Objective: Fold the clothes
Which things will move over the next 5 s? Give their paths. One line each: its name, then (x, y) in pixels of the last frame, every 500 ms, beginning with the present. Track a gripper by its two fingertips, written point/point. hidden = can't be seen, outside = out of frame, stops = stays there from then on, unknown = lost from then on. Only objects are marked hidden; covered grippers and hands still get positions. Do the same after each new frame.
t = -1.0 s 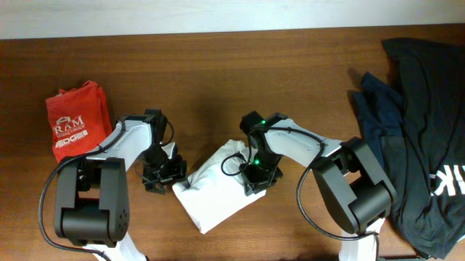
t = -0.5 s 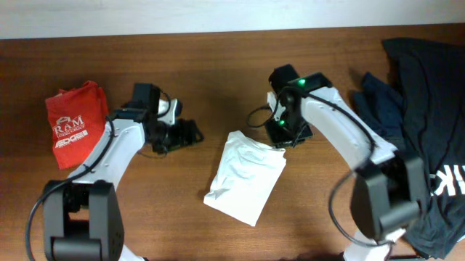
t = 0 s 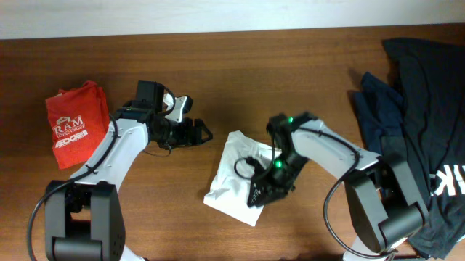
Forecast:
folded white shirt: (245, 178) (245, 178) (245, 178) (245, 178) (245, 178) (245, 178) (216, 165) (138, 130) (91, 120) (82, 118) (72, 117)
robot's left gripper: (189, 139)/(211, 136) (189, 139)/(211, 136) (189, 141)/(211, 138) (189, 141)/(211, 138) (188, 143)/(212, 139) (214, 149)/(237, 150) (240, 160)/(240, 160) (105, 111)/(106, 111) (66, 93)/(67, 93) (48, 100)/(59, 95) (39, 69)/(73, 57)
robot's right gripper: (249, 207)/(255, 207) (248, 212)/(255, 212) (241, 215)/(246, 215) (243, 220)/(251, 217) (274, 215)/(284, 216) (302, 190)/(315, 191) (303, 190)/(315, 191) (305, 190)/(318, 191) (305, 190)/(318, 191) (305, 190)/(318, 191) (292, 175)/(316, 176)

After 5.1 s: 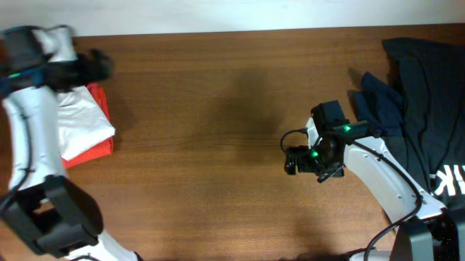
robot's left gripper: (83, 72)/(116, 63) (139, 143)/(175, 140) (129, 155)/(170, 160) (119, 169)/(163, 175) (119, 169)/(164, 176) (120, 169)/(164, 176) (120, 169)/(164, 176) (124, 167)/(164, 170) stops
robot's right gripper: (285, 168)/(317, 170) (306, 162)/(340, 168) (330, 185)/(369, 185) (335, 193)/(375, 192) (337, 160)/(379, 156) (323, 160)/(362, 155) stops

